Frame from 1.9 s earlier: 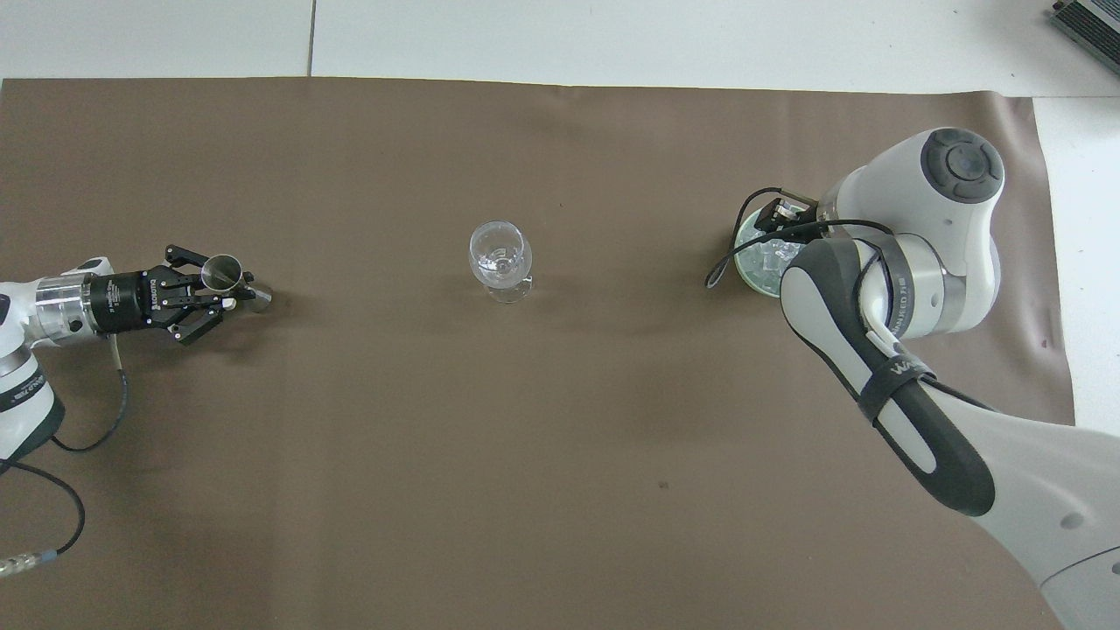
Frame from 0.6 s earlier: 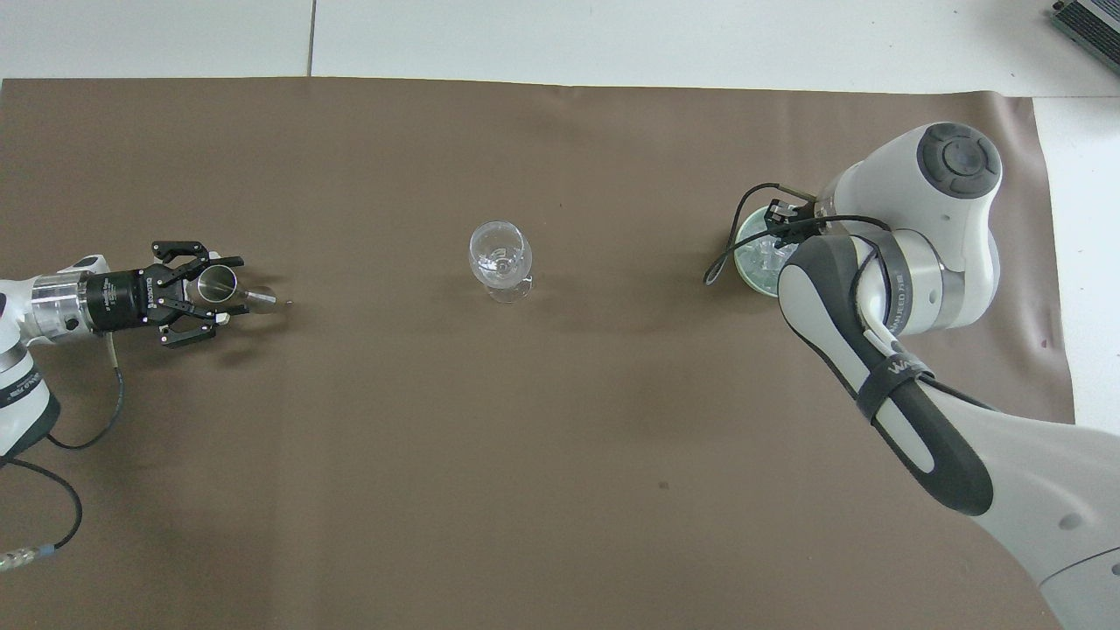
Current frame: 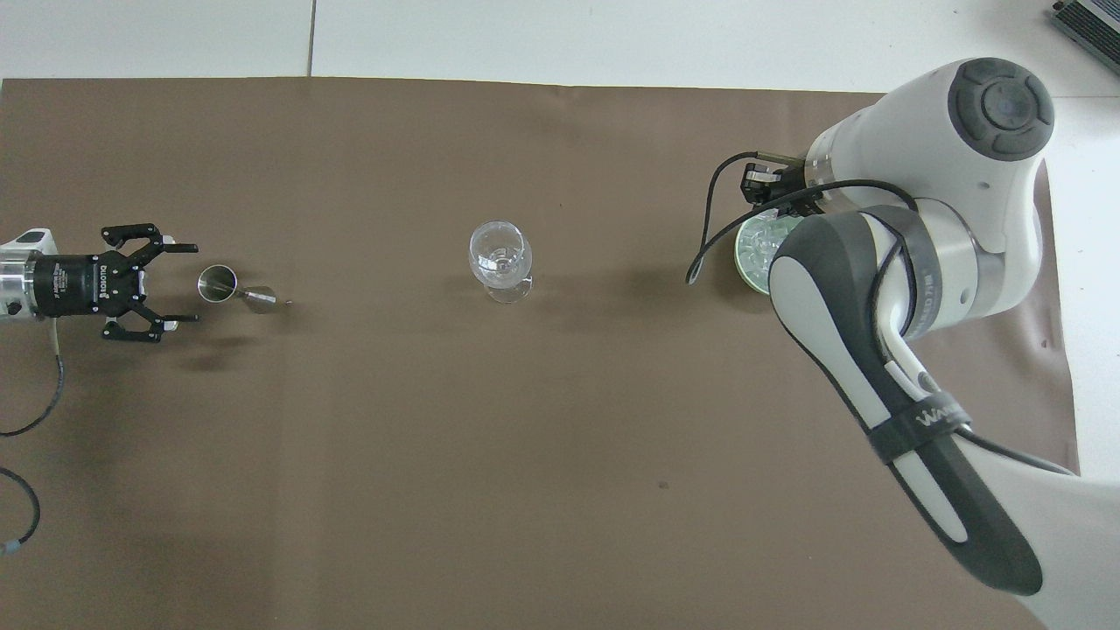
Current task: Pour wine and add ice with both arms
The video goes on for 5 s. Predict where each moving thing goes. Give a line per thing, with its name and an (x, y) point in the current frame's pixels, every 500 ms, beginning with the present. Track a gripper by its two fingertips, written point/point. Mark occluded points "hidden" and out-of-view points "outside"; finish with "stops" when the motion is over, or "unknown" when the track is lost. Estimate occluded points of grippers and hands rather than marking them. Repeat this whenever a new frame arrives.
robot's left gripper: (196, 250)/(198, 314) (141, 223)/(140, 292) (93, 192)/(83, 267) (47, 175)/(25, 251) (20, 168)/outside (49, 169)/outside (79, 171)/(6, 213) (124, 195)/(35, 215) (139, 245)/(48, 256) (147, 268)/(56, 273) (132, 304)/(37, 307)
robot's right gripper: (773, 209)/(757, 204) (657, 213)/(639, 213) (561, 235)/(542, 237) (525, 242)/(506, 246) (515, 245)/(495, 249) (513, 241)/(494, 244) stops

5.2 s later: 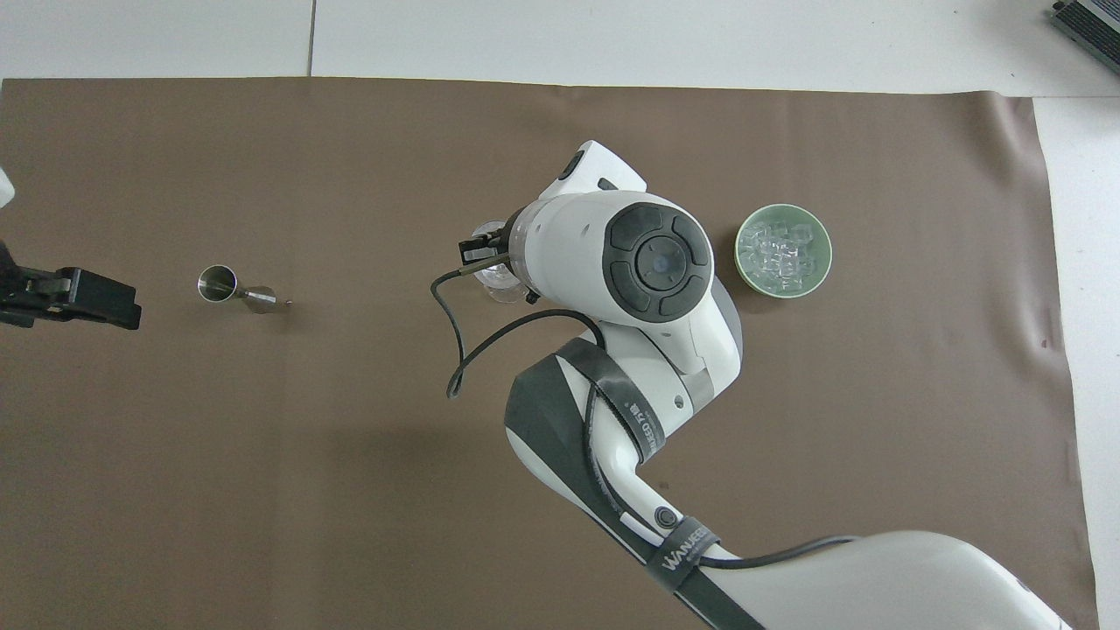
robot's left gripper: (130, 316)/(31, 315) (152, 329)/(52, 322) (141, 323)/(42, 319) (131, 317)/(32, 313) (125, 314)/(24, 310) stops
robot's right gripper: (512, 236)/(494, 240) (514, 235)/(494, 239) (517, 234)/(493, 239) (524, 225)/(499, 231) (606, 204)/(576, 213) (661, 203)/(627, 211) (773, 227)/(730, 234) (945, 249)/(896, 254) (997, 267)/(945, 269) (1017, 269)/(963, 269) (1030, 268)/(958, 268)

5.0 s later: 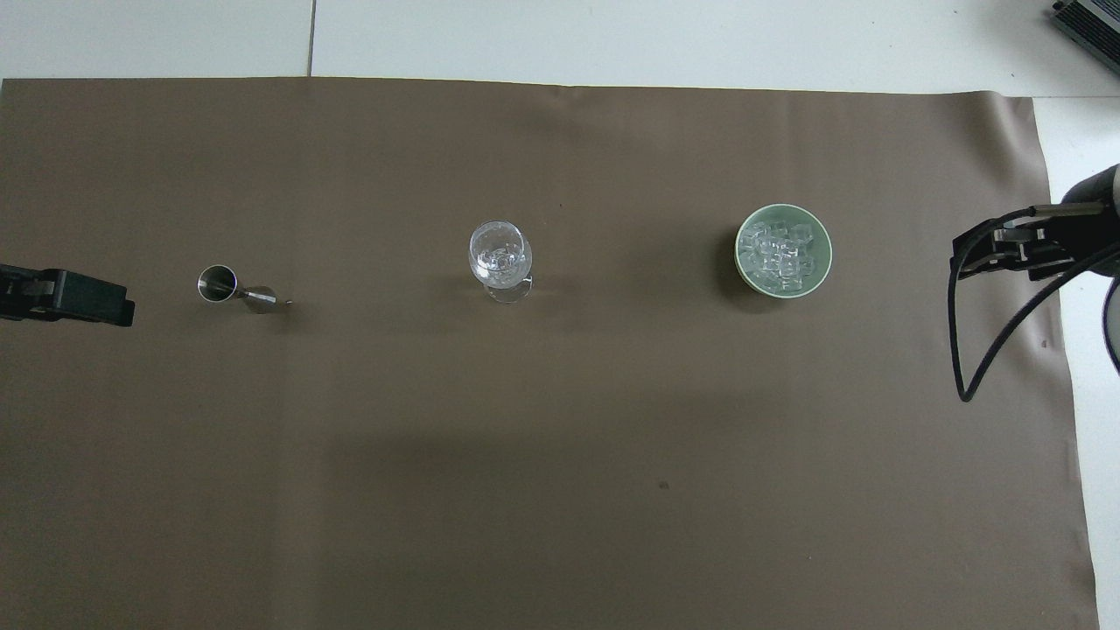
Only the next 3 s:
robot's right gripper: (1029, 268)/(957, 268) (1044, 271)/(969, 264) (1079, 271)/(981, 259) (1092, 267)/(994, 263) (1108, 267)/(1007, 264) stops

